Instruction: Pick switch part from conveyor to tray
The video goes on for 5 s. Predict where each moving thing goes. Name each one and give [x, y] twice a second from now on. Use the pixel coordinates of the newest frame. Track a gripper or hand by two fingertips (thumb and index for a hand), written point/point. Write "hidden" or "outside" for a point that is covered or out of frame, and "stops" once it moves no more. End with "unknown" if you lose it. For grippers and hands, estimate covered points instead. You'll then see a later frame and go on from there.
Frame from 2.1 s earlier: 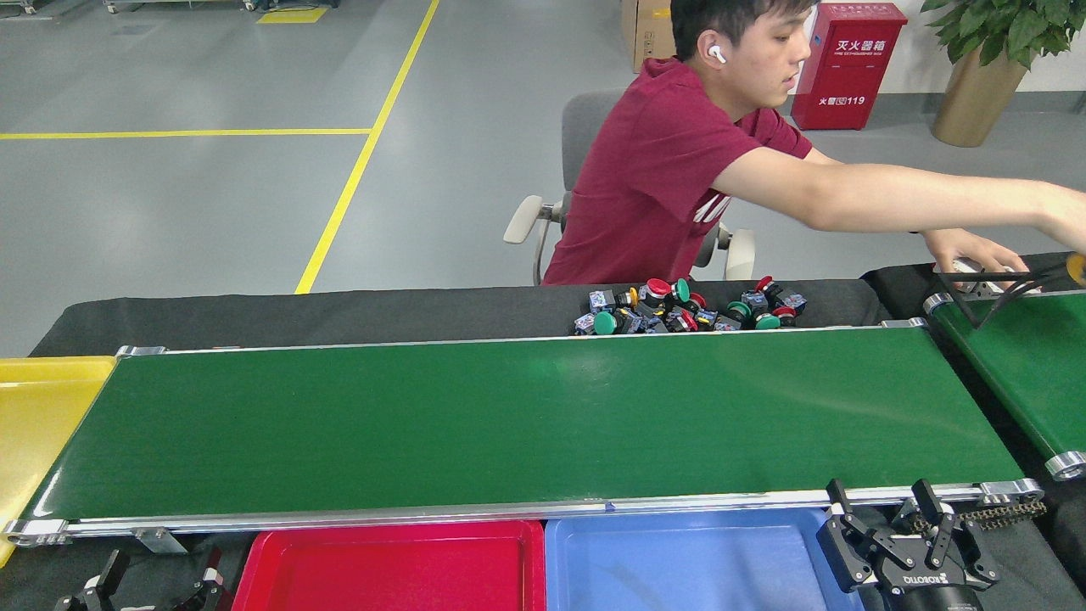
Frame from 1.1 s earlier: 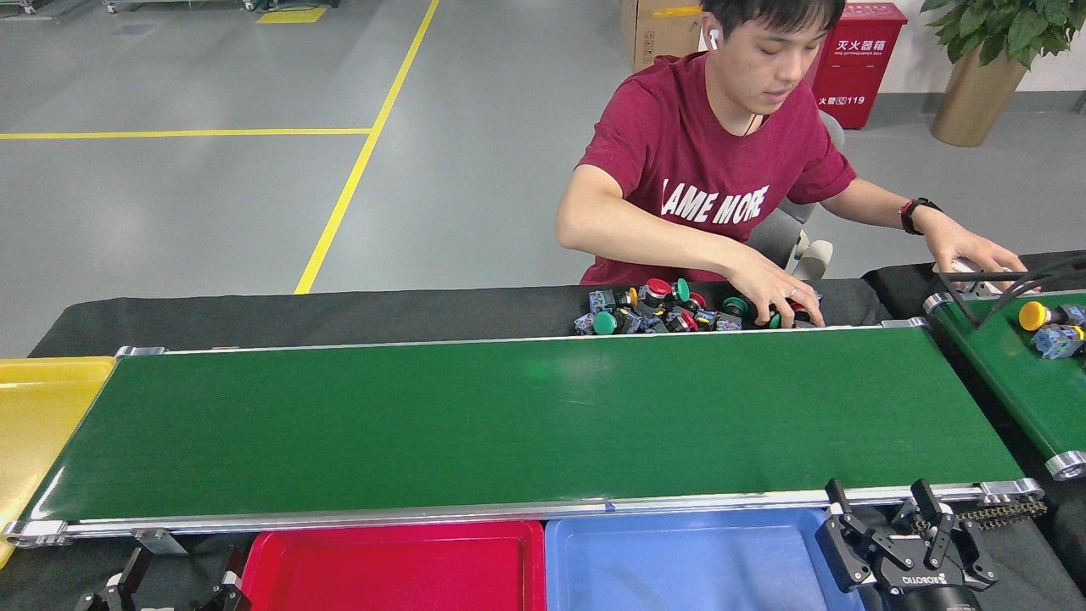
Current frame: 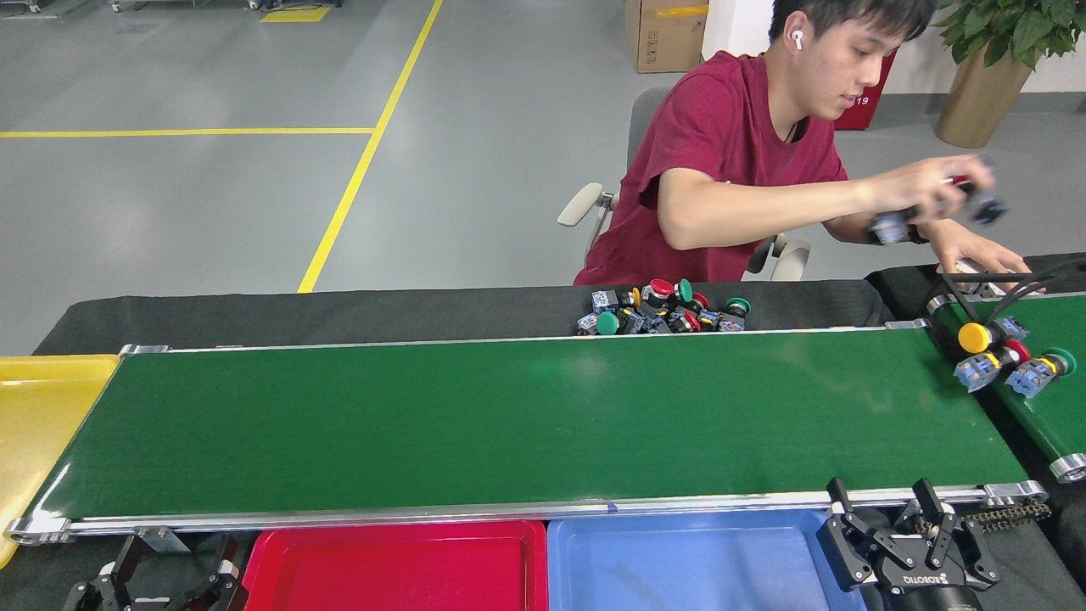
red push-button switch: [991, 365] [923, 371] [899, 377] [878, 381] [857, 383] [818, 367] [641, 459] [494, 548] [393, 561] stops
green push-button switch: [1039, 373] [971, 386] [939, 395] [908, 395] [871, 385] [827, 359] [640, 434] [524, 530] [495, 569] stops
yellow push-button switch: [993, 333] [940, 352] [912, 359] [883, 358] [850, 355] [800, 343] [762, 338] [735, 337] [702, 339] [670, 339] [640, 340]
red push-button switch: hidden hidden hidden [1042, 382] [975, 402] [928, 404] [888, 402] [856, 404] [822, 404] [788, 404] [754, 404]
green push-button switch: [899, 222] [1006, 314] [989, 347] [940, 364] [925, 365] [897, 360] [857, 361] [827, 363] [793, 363] [759, 363] [726, 363]
red push-button switch: hidden hidden hidden hidden hidden hidden hidden hidden [1062, 303] [1070, 344] [1050, 364]
red push-button switch: [974, 197] [1056, 308] [1058, 337] [1036, 343] [1012, 352] [942, 359] [901, 358] [872, 362] [840, 362] [807, 361] [773, 360]
white circuit breaker: [977, 277] [979, 277] [984, 281] [984, 283] hidden [1076, 407] [990, 400] [944, 403] [907, 403] [874, 402] [839, 403]
white circuit breaker: hidden hidden hidden hidden hidden [1066, 314] [1011, 312] [920, 222] hidden hidden [972, 276]
hand on the left: [944, 207]/[991, 187] [977, 230]/[1030, 223] [739, 280]/[782, 291] [723, 317]/[763, 331] [732, 319]/[774, 333] [727, 319]/[770, 331] [726, 318]/[767, 322] [804, 299]/[849, 300] [1029, 279]/[1071, 281] [907, 298]/[939, 305] [648, 301]/[697, 317]
hand on the right: [949, 277]/[1003, 285] [950, 277]/[1004, 285] [949, 281]/[1010, 292] [979, 282]/[1029, 295] [1061, 280]/[1078, 294] [1038, 307]/[1080, 331] [979, 309]/[1015, 362] [912, 236]/[931, 263] [957, 278]/[995, 300] stops
robot's left gripper: [140, 539]/[227, 537] [146, 537]/[232, 536] [164, 530]/[248, 532] [165, 517]/[249, 520] [167, 503]/[251, 506] [171, 503]/[255, 506] stops
robot's right gripper: [912, 485]/[832, 484] [916, 485]/[836, 483] [937, 457]/[858, 444] [928, 416]/[853, 403] [876, 389]/[836, 384] [814, 357]/[798, 357] [627, 431]/[608, 443] [546, 514]/[490, 567] [710, 401]/[644, 420] [887, 498]/[809, 496] [877, 497]/[799, 499]

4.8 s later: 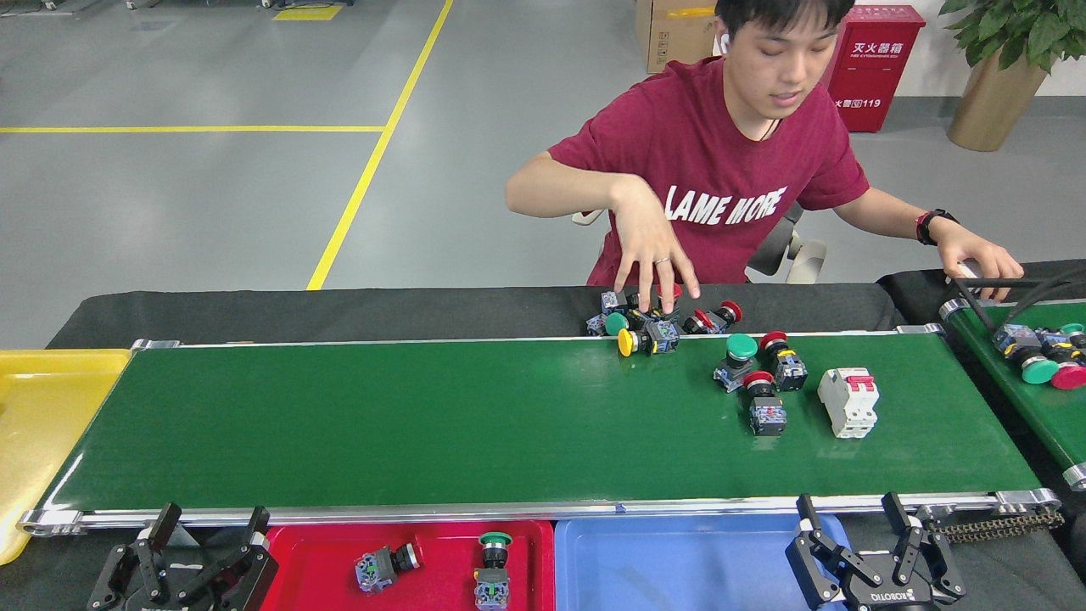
yellow push-button switch: [648, 339] [627, 341] [602, 340] [569, 342] [534, 343] [501, 344] [466, 346] [419, 349] [386, 351] [376, 346] [374, 340]
red push-button switch: [764, 404] [738, 404] [709, 404] [668, 396] [514, 511] [432, 598] hidden hidden [407, 609] [422, 605] [439, 603]
green push-button switch: [735, 363] [710, 363] [682, 365] [646, 365] [607, 365] [573, 366] [536, 368] [489, 367] [458, 369] [437, 371] [395, 545]
red push-button switch: [1059, 360] [1035, 371] [942, 389] [871, 406] [826, 408] [790, 406] [751, 403] [703, 401] [666, 402] [651, 404] [647, 407]
red push-button switch: [782, 360] [758, 361] [731, 363] [698, 363] [661, 363] [626, 363] [590, 363] [545, 365] [510, 365] [497, 363] [489, 362]
red push-button switch: hidden hidden hidden hidden [1015, 280] [1064, 344] [1039, 348] [964, 352] [916, 354] [902, 371] [904, 382]
white circuit breaker: [848, 402] [822, 404] [792, 405] [756, 406] [718, 406] [680, 406] [642, 404] [593, 404] [556, 405] [540, 406] [529, 404]
white circuit breaker: [971, 275] [974, 277] [983, 280] [984, 280] hidden hidden [954, 268] [923, 257] [1002, 308] [1010, 368] [996, 407]
red push-button switch: hidden hidden hidden hidden [714, 329] [713, 328] [706, 326] [703, 322] [704, 319] [711, 310] [950, 241]
hand on the left: [618, 290]/[667, 311] [699, 319]/[748, 327] [740, 322]/[779, 330] [733, 324]/[774, 332] [944, 312]/[978, 306] [1036, 331]/[1068, 344] [691, 302]/[737, 323] [629, 320]/[680, 325] [634, 326]/[689, 327] [660, 324]/[711, 330] [907, 290]/[955, 286]
hand on the right: [954, 280]/[988, 295] [955, 280]/[989, 297] [964, 283]/[996, 301] [966, 283]/[998, 302] [957, 278]/[994, 294] outside [937, 273]/[972, 277] [915, 259]/[942, 264] [978, 313]/[1009, 330] [914, 255]/[932, 276] [782, 279]/[797, 286]
robot's left gripper: [178, 504]/[261, 509] [179, 500]/[261, 505] [180, 498]/[262, 503] [180, 498]/[262, 502] [179, 496]/[262, 500] [345, 403]/[417, 432] [481, 379]/[543, 411] [470, 375]/[530, 398] [462, 359]/[472, 361] [458, 366]/[458, 366] [392, 525]/[437, 587]
robot's right gripper: [881, 497]/[803, 499] [845, 461]/[771, 459] [722, 402]/[661, 405] [670, 398]/[669, 398] [528, 480]/[523, 486] [492, 522]/[433, 586] [778, 395]/[707, 402] [847, 471]/[770, 471] [825, 477]/[750, 478] [713, 408]/[645, 413] [647, 398]/[642, 399]

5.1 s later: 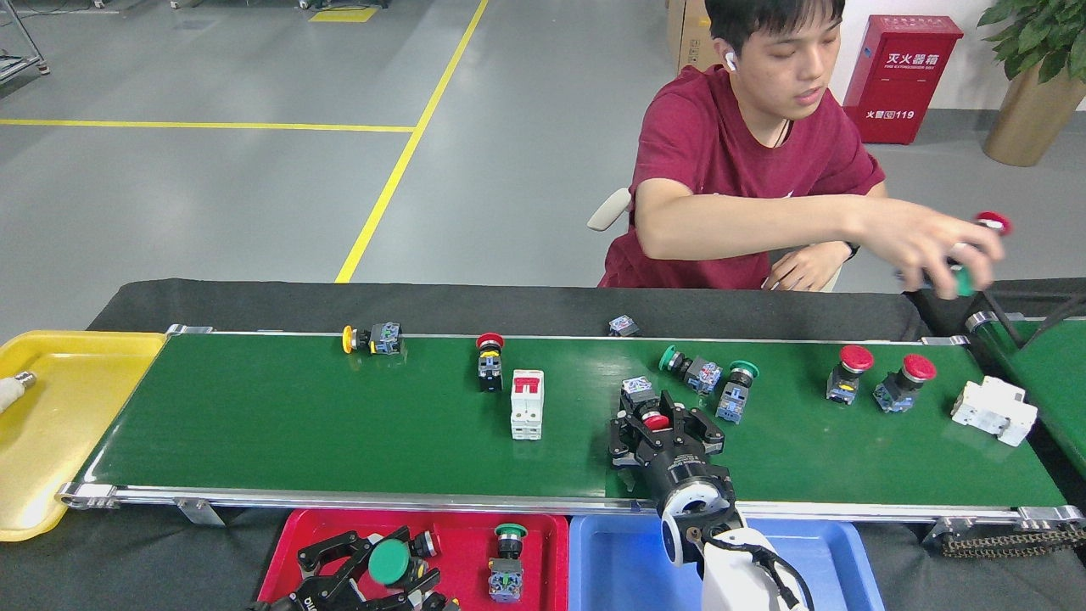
red push-button switch: [407, 552] [401, 554] [396, 557] [390, 559] [385, 561] [380, 563] [386, 559] [401, 550] [407, 549] [400, 553] [397, 555]
green push-button switch: [507, 562] [503, 566] [498, 567] [494, 562] [488, 562] [483, 562] [489, 560] [503, 555] [508, 555] [502, 558] [498, 561]
yellow push-button switch: [373, 339] [337, 340] [296, 344] [257, 347] [217, 352] [177, 357] [158, 353] [158, 343] [131, 359] [114, 369] [107, 371]
red push-button switch: [441, 603] [433, 601] [425, 602] [417, 604] [410, 605] [405, 605] [412, 604] [429, 599] [433, 599] [425, 601] [421, 601]
green push-button switch: [390, 567] [355, 603] [349, 605] [347, 606] [343, 606] [338, 607] [342, 605] [354, 601] [360, 600] [354, 604] [350, 604]
red push-button switch: [646, 407] [595, 453] [501, 553] hidden hidden hidden hidden hidden hidden hidden hidden
red push-button switch: [489, 362] [452, 362] [412, 364] [373, 366] [333, 370] [294, 373] [293, 383] [334, 446] [338, 551] [323, 554] [318, 555]
red push-button switch: [904, 384] [861, 383] [818, 379] [775, 376] [734, 374] [691, 373] [664, 374] [652, 378] [640, 378] [579, 479] [522, 503]
white circuit breaker: [528, 404] [487, 406] [445, 406] [404, 408] [369, 402] [347, 383] [349, 370] [381, 366] [381, 368] [339, 371] [303, 373]
white circuit breaker: [994, 411] [957, 408] [911, 403] [868, 399] [825, 396] [783, 393] [756, 396] [746, 401] [723, 399] [677, 399] [640, 397]
green push-button switch: [621, 326] [618, 326] [623, 325] [806, 305] [1050, 292] [993, 337] [951, 368] [931, 379] [907, 383] [865, 379] [827, 378]
red push-button switch: [981, 233] [1074, 366] [1064, 393] [1023, 414] [971, 438] [926, 435] [898, 440] [888, 451] [861, 456] [816, 454] [776, 452]
hand on the left: [938, 285]/[986, 280] [979, 343]/[1007, 353] [651, 277]/[692, 295] [770, 314]/[809, 308] [954, 298]/[999, 283] [763, 269]/[792, 277] [660, 253]/[680, 273] outside outside outside outside
robot's left gripper: [390, 527]/[435, 589] [194, 488]/[268, 498] [194, 447]/[269, 452] [271, 396]/[337, 405] [272, 401]/[336, 407] [267, 380]/[328, 379] [281, 374]/[283, 374] [335, 449]/[342, 453] [283, 509]/[338, 554] [169, 507]/[244, 515] [213, 404]/[278, 416]
robot's right gripper: [642, 398]/[638, 399] [588, 455]/[582, 458] [536, 523]/[478, 577] [704, 408]/[642, 426] [866, 468]/[791, 463] [874, 496]/[797, 490] [724, 417]/[655, 421] [686, 381]/[632, 383] [632, 368]/[631, 368] [566, 448]/[563, 449] [528, 486]/[466, 533]

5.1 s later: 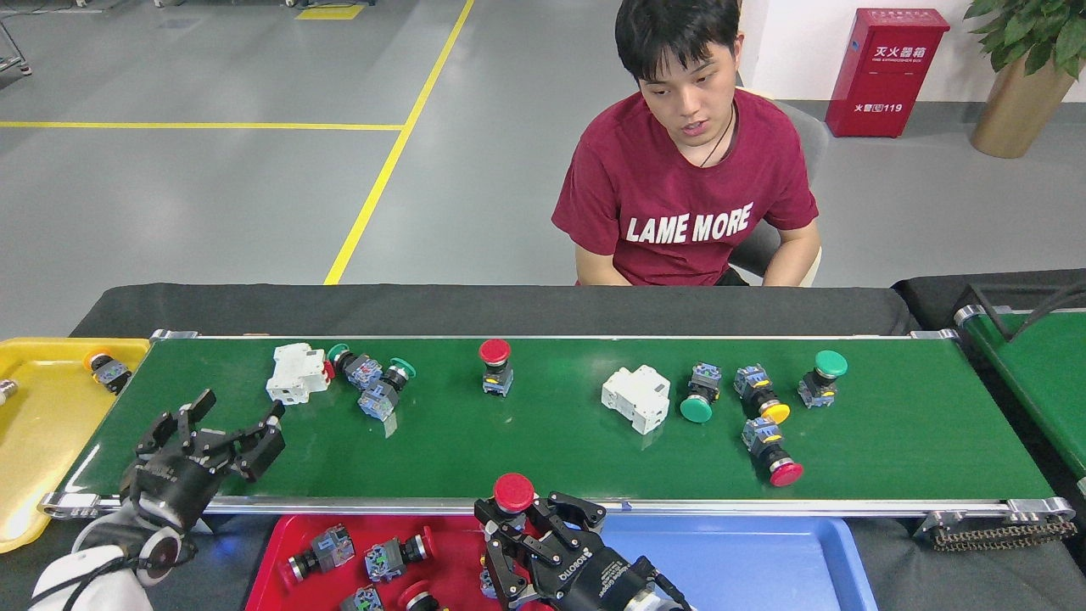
green push-button switch: [497, 562] [491, 564] [481, 563] [472, 558] [470, 560] [469, 562] [478, 559] [490, 556] [489, 553] [489, 553] [473, 557]
yellow push-button switch: [107, 372] [91, 379] [82, 385] [88, 380] [83, 384] [82, 385] [101, 375] [123, 363] [129, 362] [127, 362] [91, 375]
red push-button switch: [516, 504] [496, 519] [498, 535] [512, 569] [511, 570] [513, 572] [522, 569] [533, 568] [531, 565] [529, 564] [516, 567]
white circuit breaker: [299, 373] [254, 379] [233, 375] [257, 361] [442, 452] [674, 568] [679, 599] [687, 601] [684, 599] [682, 597] [669, 597]
white circuit breaker: [636, 397] [591, 397] [553, 396] [525, 397] [487, 399] [453, 402] [436, 399] [417, 395] [384, 392] [359, 392] [302, 399]
green push-button switch: [823, 378] [775, 375] [734, 372] [707, 373] [669, 375] [636, 377] [619, 377] [601, 377] [582, 369] [577, 361] [574, 437]
red push-button switch: [772, 451] [724, 448] [682, 446] [652, 448] [613, 450] [576, 452] [555, 452] [531, 449] [491, 446] [463, 445] [407, 450]
robot's left gripper: [215, 394]/[279, 405] [218, 394]/[281, 397] [219, 383]/[232, 382] [262, 360]/[266, 361] [440, 456]/[446, 461] [637, 545]/outside [405, 480]/[474, 513] [222, 526]/[297, 539] [220, 392]/[287, 395] [235, 426]/[299, 441] [259, 405]/[323, 419]
robot's right gripper: [529, 485]/[467, 531] [512, 499]/[450, 549] [501, 497]/[439, 549] [601, 428]/[536, 457] [874, 461]/[798, 456] [884, 493]/[805, 488] [780, 394]/[712, 398] [668, 369]/[606, 382] [583, 361]/[578, 363] [558, 330]/[557, 330] [544, 418]/[543, 419]

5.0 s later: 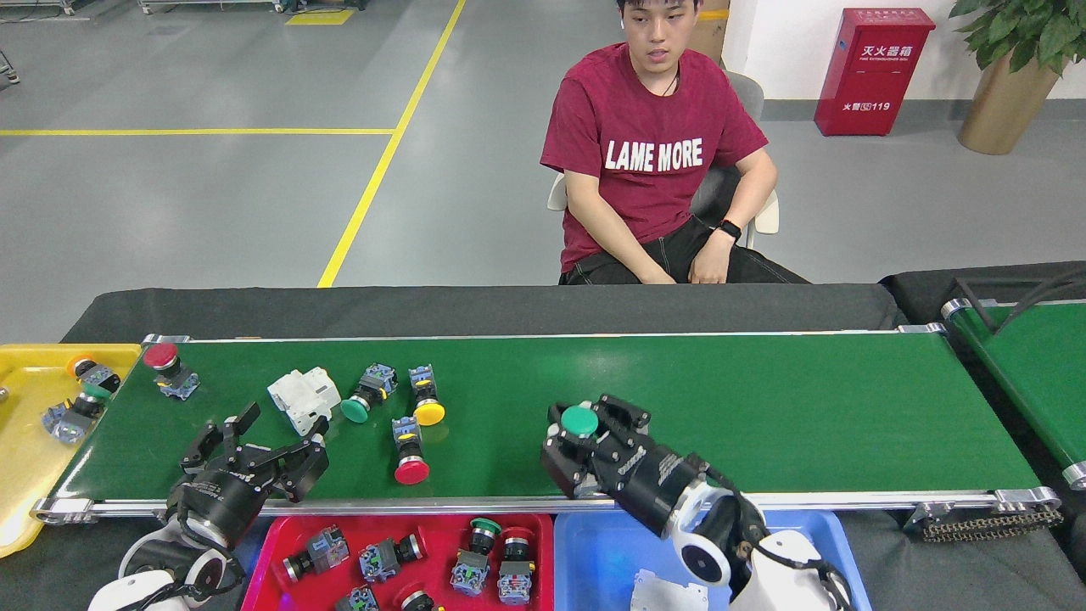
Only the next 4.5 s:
yellow push-button switch: [92, 375] [87, 377] [82, 380] [81, 380] [74, 384] [73, 385] [78, 381] [76, 382] [70, 385] [67, 385]
white circuit breaker: [304, 399] [272, 398] [246, 384] [275, 367] [492, 472] [616, 533] [659, 552] stops
green push-button switch: [579, 433] [482, 515] [464, 593] hidden hidden hidden hidden hidden hidden hidden
red push-button switch: [409, 450] [369, 451] [329, 454] [317, 452] [282, 456] [245, 458] [211, 457] [173, 460] [133, 459] [131, 449]
robot's left gripper: [259, 405]/[323, 419] [240, 403]/[303, 408] [240, 385]/[257, 384] [259, 370]/[263, 370] [471, 489]/[475, 493] [615, 522]/[675, 597] [333, 491]/[406, 515] [148, 517]/[231, 522] [70, 463]/[151, 457] [134, 433]/[143, 432]
robot's right gripper: [549, 410]/[548, 411] [463, 469]/[407, 520] [471, 467]/[415, 518] [741, 375]/[683, 392] [894, 460]/[817, 455] [898, 489]/[820, 482] stops

